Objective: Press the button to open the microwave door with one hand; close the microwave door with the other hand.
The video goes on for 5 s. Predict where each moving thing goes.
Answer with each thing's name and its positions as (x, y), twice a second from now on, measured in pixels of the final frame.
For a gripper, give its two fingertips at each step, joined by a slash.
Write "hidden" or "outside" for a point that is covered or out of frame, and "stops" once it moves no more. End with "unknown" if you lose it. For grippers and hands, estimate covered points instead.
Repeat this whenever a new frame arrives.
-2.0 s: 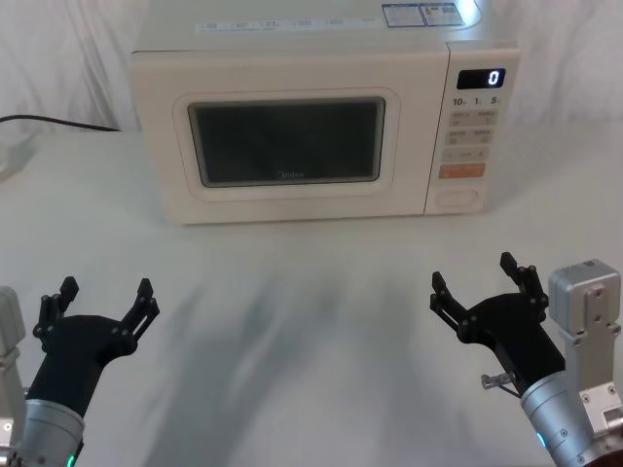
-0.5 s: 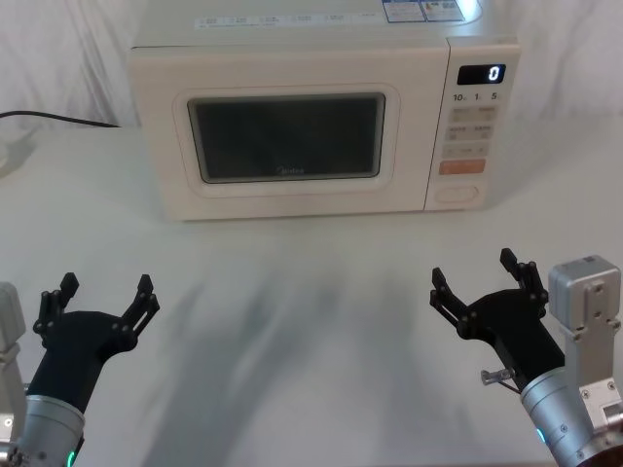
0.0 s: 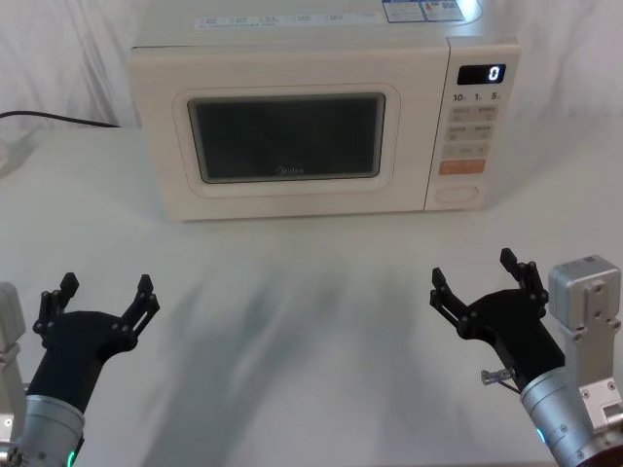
robot's right gripper: (438, 272)/(503, 255) (438, 272)/(503, 255) (441, 270)/(499, 255) (455, 266)/(485, 259) (471, 267)/(474, 266) (469, 264)/(471, 263) (465, 244)/(467, 243) (469, 218)/(470, 218) (457, 204)/(459, 204) (457, 197)/(458, 197) (456, 194)/(458, 194)

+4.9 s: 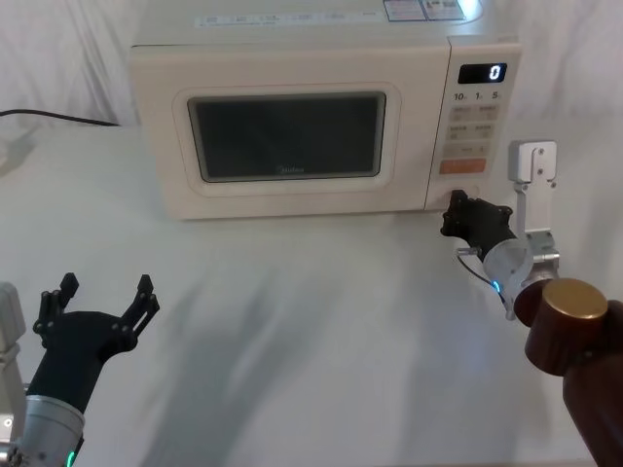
cream microwave door: (291, 135) (291, 135) (291, 135) (289, 136) (272, 162) (251, 193) (230, 225) (227, 228) stops
robot's right gripper: (455, 195)/(457, 195) (462, 190)/(463, 190) (464, 191)/(465, 191) (461, 189)/(462, 189) (457, 186)/(458, 186) (457, 190)/(459, 189) (463, 198)/(465, 198) (459, 210)/(460, 209) (465, 228)/(467, 228) (474, 229)/(476, 229) (482, 228)/(484, 228)

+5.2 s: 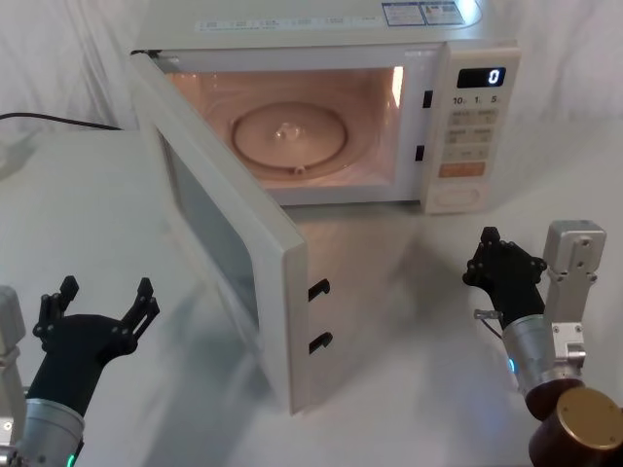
robot's left gripper: (80, 285)/(148, 287) (80, 285)/(148, 287) (80, 285)/(148, 287) (80, 285)/(148, 287) (80, 285)/(148, 287) (80, 285)/(148, 287) (90, 284)/(139, 285) (105, 286)/(122, 287) (111, 289)/(113, 289) (115, 274)/(117, 274) (109, 228)/(111, 228)
robot's right gripper: (488, 228)/(490, 228) (500, 228)/(502, 228) (499, 228)/(500, 228) (498, 227)/(500, 227) (487, 225)/(508, 225) (473, 224)/(521, 224) (468, 225)/(527, 225) stops

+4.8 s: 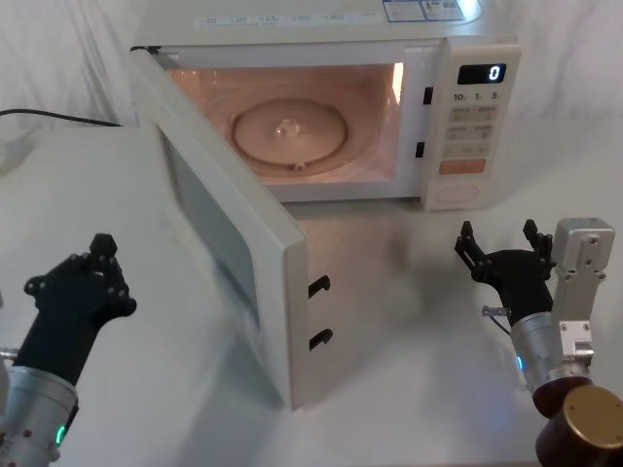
cream microwave door: (226, 229) (226, 229) (234, 224) (242, 219) (263, 198) (283, 176) (295, 158) (295, 147) (294, 140) stops
robot's left gripper: (111, 248)/(113, 248) (122, 200)/(124, 200) (165, 176)/(167, 177) (211, 160)/(213, 160) (256, 139)/(258, 140) (286, 113)/(288, 114) (305, 96)/(306, 96) (311, 92)/(312, 92) (311, 87)/(313, 87) (311, 83)/(312, 83) (313, 81)/(315, 81)

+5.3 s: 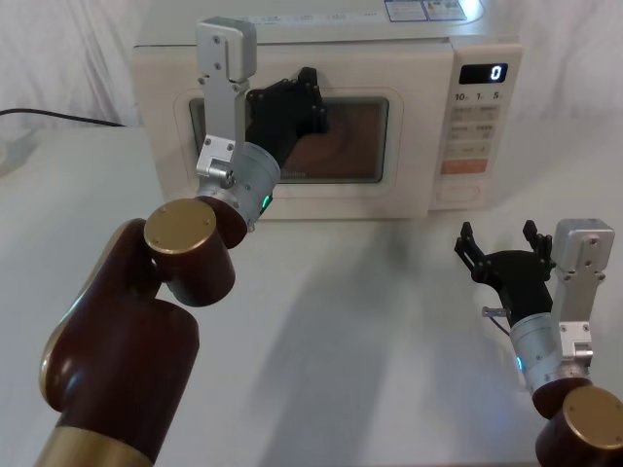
robot's left gripper: (314, 82)/(316, 82) (316, 82)/(318, 82) (318, 82)/(320, 83) (294, 101)/(296, 101) (237, 157)/(239, 157) (195, 201)/(197, 201) (185, 232)/(187, 232) (183, 226)/(185, 226) (180, 225)/(190, 224) (168, 223)/(205, 222) (156, 225)/(217, 222)

